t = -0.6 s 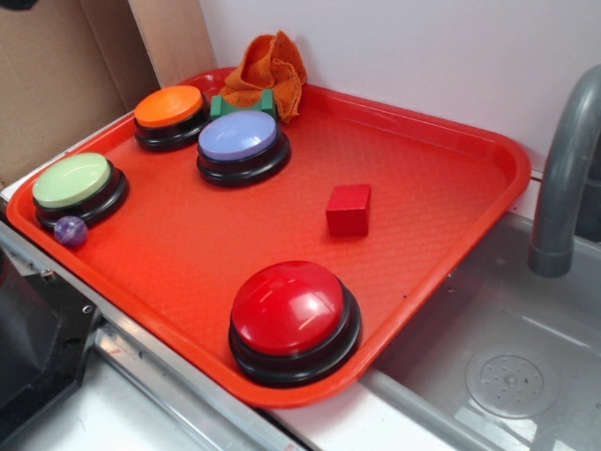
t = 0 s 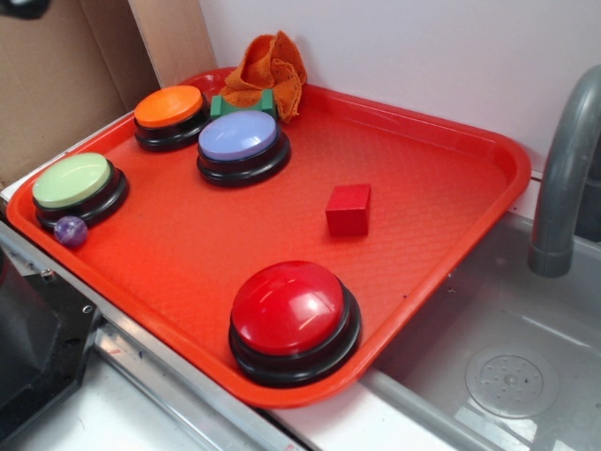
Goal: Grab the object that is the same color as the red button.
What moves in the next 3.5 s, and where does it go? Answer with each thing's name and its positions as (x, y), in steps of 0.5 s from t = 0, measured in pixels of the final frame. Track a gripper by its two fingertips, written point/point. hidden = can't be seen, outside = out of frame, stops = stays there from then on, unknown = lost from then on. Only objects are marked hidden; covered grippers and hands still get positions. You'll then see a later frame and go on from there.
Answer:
red cube: (348, 210) (348, 210) (348, 210) (348, 210) (348, 210) (329, 193) (247, 128) (172, 69)
robot's right gripper: outside/(49, 10) (140, 41)/(215, 35) (264, 122)/(348, 106) (318, 210)/(399, 203) (331, 231)/(401, 226) (317, 224)/(376, 226) (253, 110)/(310, 117) (165, 82)/(206, 96)

